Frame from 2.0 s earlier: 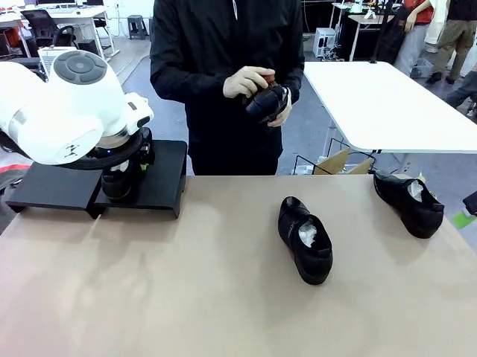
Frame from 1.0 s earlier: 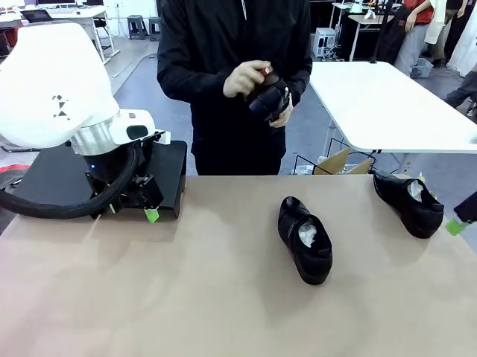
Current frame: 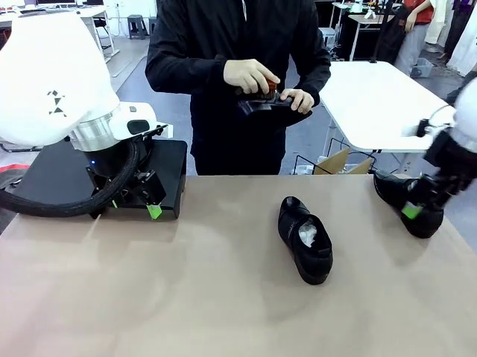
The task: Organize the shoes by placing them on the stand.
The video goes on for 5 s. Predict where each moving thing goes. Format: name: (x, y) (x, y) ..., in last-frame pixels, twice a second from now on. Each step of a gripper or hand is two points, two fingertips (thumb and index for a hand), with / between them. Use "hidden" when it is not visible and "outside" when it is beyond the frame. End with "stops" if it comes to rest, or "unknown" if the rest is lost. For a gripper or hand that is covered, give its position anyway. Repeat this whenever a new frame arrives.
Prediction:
black leather slip-on shoe: (408, 204) (408, 204) (408, 204) (408, 204) (408, 204) (408, 204) (416, 198) (430, 188) (443, 178) (446, 180) (412, 173)
black leather shoe with strap: (271, 109) (271, 109) (267, 110) (261, 112) (264, 109) (267, 106) (268, 102) (269, 98) (269, 94) (273, 99) (274, 98)
brown wooden shoe brush: (260, 87) (259, 97) (256, 95) (261, 93) (253, 94) (245, 94) (245, 89) (251, 79) (257, 69) (261, 72) (260, 75)
hand on the left: (279, 81)/(267, 92) (276, 93)/(265, 103) (271, 93)/(259, 104) (276, 91)/(265, 100) (262, 87)/(261, 99) (248, 83)/(257, 97) (248, 74)/(256, 90) (257, 62)/(259, 78) (266, 49)/(262, 67) (273, 56)/(268, 72) (270, 62)/(263, 78)
hand on the right: (282, 97)/(293, 109) (278, 98)/(288, 110) (280, 104)/(289, 115) (281, 106)/(291, 116) (281, 103)/(290, 114) (282, 100)/(289, 112) (283, 96)/(285, 112) (285, 92)/(279, 112) (288, 88)/(272, 113) (291, 93)/(282, 112) (291, 94)/(282, 112)
robot's right gripper: (439, 207)/(411, 215) (408, 182)/(378, 185) (415, 186)/(383, 188) (422, 198)/(389, 199) (418, 204)/(387, 205) (411, 206)/(388, 207) (403, 209)/(396, 210) (404, 208)/(403, 208) (432, 184)/(430, 184) (441, 191)/(439, 191) (390, 176)/(388, 175)

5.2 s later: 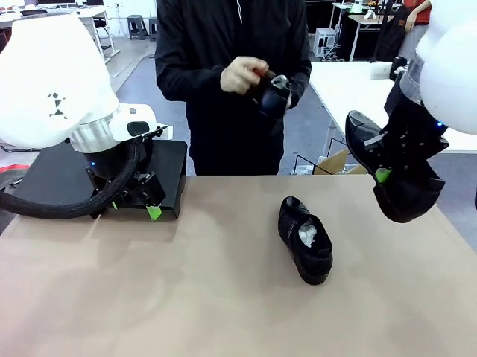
black leather slip-on shoe: (393, 168) (367, 179) (349, 190) (329, 205) hidden hidden hidden (237, 299) stops
black leather shoe with strap: (274, 98) (282, 96) (286, 94) (284, 95) hidden hidden hidden (274, 102) (276, 103) (281, 106) (282, 109)
brown wooden shoe brush: (258, 78) (255, 78) (258, 75) (262, 76) hidden hidden hidden (273, 82) (272, 86) stops
hand on the left: (267, 66)/(259, 82) (260, 71)/(256, 87) (262, 69)/(258, 84) (269, 65)/(263, 82) outside outside outside (289, 72)/(280, 85) (286, 77)/(276, 92) stops
hand on the right: (290, 95)/(282, 112) (277, 92)/(264, 103) (273, 92)/(256, 102) (277, 97)/(259, 109) outside outside outside (287, 82)/(280, 118) (286, 84)/(285, 112) (287, 86)/(295, 105) (288, 88)/(298, 103)
robot's right gripper: (387, 178)/(385, 178) (369, 185)/(367, 185) (326, 206)/(324, 206) (326, 209)/(323, 209) (265, 253)/(263, 253) (231, 294)/(229, 294) (227, 311)/(225, 311) (235, 302)/(219, 303) (244, 297)/(206, 300) (246, 297)/(199, 299) (246, 297)/(200, 300)

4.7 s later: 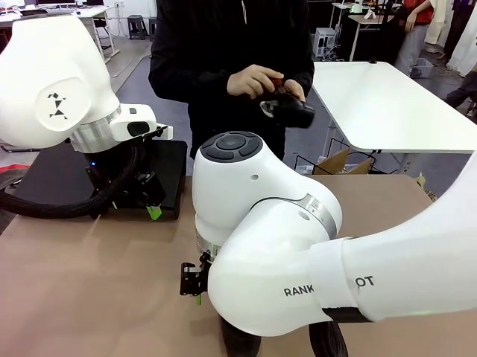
black leather shoe with strap: (285, 109) (280, 110) hidden hidden hidden (293, 97) (282, 99) (276, 103) (277, 101) (303, 146) (335, 193)
brown wooden shoe brush: (269, 86) (277, 88) hidden hidden (265, 79) (257, 78) (238, 85) (206, 105) (204, 99) (219, 108) (220, 110)
hand on the left: (282, 76)/(274, 91) (291, 80)/(279, 94) outside (278, 71)/(274, 87) (271, 71)/(268, 86) (264, 73)/(262, 86) (244, 79)/(243, 92) (206, 94)/(208, 107) (205, 89)/(206, 103) (220, 97)/(219, 112) (222, 99)/(218, 114)
hand on the right: (287, 86)/(302, 103) (289, 89)/(295, 103) outside outside outside (284, 99)/(269, 109) (275, 99)/(259, 110) (270, 97)/(252, 109) (271, 82)/(261, 112) (300, 125)/(317, 135) (324, 171)/(358, 184)
robot's left gripper: (156, 215)/(124, 205) (156, 215)/(124, 205) (156, 215)/(124, 205) (156, 215)/(124, 205) (156, 215)/(124, 205) (156, 215)/(124, 205) (185, 245)/(145, 236) (196, 263)/(153, 255) (230, 313)/(179, 311) (237, 303)/(188, 314) (236, 311)/(189, 319)
robot's right gripper: (246, 297)/(200, 300) (246, 297)/(200, 300) (256, 267)/(204, 272) (268, 266)/(215, 272) (343, 222)/(296, 226) (431, 230)/(386, 231) stops

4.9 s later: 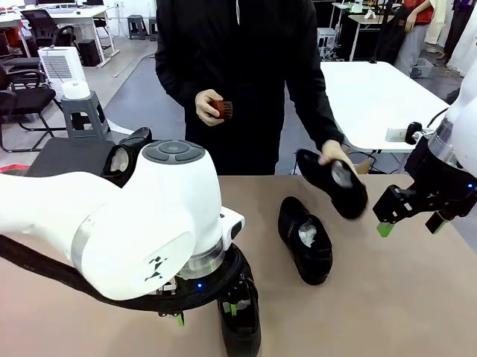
black leather slip-on shoe: (237, 299) (237, 299) (236, 300) (235, 300) (228, 280) (209, 228) (189, 177) (191, 180) (163, 153) (167, 157) (167, 160)
black leather shoe with strap: (332, 183) (346, 231) (350, 238) stops
brown wooden shoe brush: (220, 109) (220, 112) (221, 111) (215, 109) (207, 111) (209, 122) (212, 133) hidden hidden hidden hidden
hand on the left: (222, 99)/(218, 114) (223, 101)/(217, 117) (224, 100)/(219, 116) (216, 98)/(213, 114) (208, 101)/(206, 117) (211, 112)/(210, 130) (214, 124)/(213, 143) outside (193, 168)/(190, 175) stops
hand on the right: (321, 161)/(355, 174) (334, 208)/(369, 224) (341, 211)/(375, 230) (319, 192)/(342, 205) (282, 168)/(289, 168) (278, 168)/(284, 170) (274, 167)/(279, 173) (288, 166)/(291, 171) (284, 171)/(291, 173) stops
robot's left gripper: (234, 310)/(187, 318) (238, 322)/(201, 328) (229, 326)/(216, 329) (224, 326)/(222, 327) (226, 323)/(224, 323) (211, 237)/(209, 237) (173, 197)/(171, 197) (171, 198)/(169, 198) (146, 175)/(145, 175) (152, 172)/(150, 172) (150, 176)/(149, 176)
robot's right gripper: (429, 230)/(384, 231) (429, 230)/(384, 231) (433, 230)/(387, 230) outside/(462, 238) stops

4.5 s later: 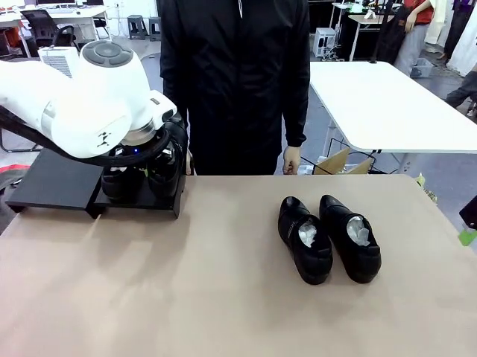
robot's left gripper: (152, 172)/(150, 172) (150, 176)/(149, 176) (154, 174)/(146, 174) (160, 169)/(134, 169) (164, 164)/(129, 164) (164, 166)/(129, 165) (166, 164)/(130, 164) (180, 148)/(141, 147) (163, 174)/(124, 169) (164, 180)/(126, 174) (163, 177)/(125, 172)
robot's right gripper: outside/(463, 240) outside/(463, 240) outside/(463, 240) outside/(463, 240) outside/(463, 240) outside/(463, 240) outside/(463, 240) outside/(463, 240) outside/(452, 218) (438, 194)/(403, 200) (412, 193)/(378, 202)

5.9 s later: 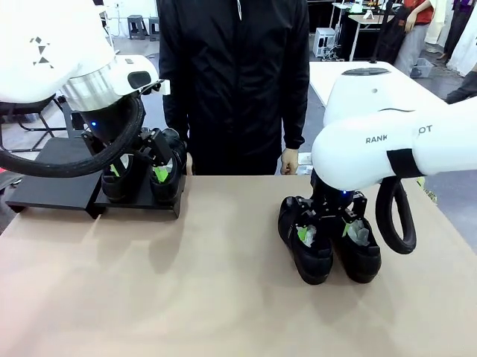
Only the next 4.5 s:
black leather shoe with strap: (306, 240) (306, 240) (306, 240) (304, 240) (303, 240) (301, 231) (300, 220) (296, 216) (257, 245) (225, 267)
robot's right gripper: (342, 233)/(304, 236) (343, 238)/(306, 237) (340, 240)/(304, 238) (330, 248)/(307, 246) (323, 249)/(319, 249) (322, 247)/(321, 247) (314, 216)/(313, 216) (320, 223)/(318, 223) (264, 267)/(262, 266) (244, 280)/(242, 280)

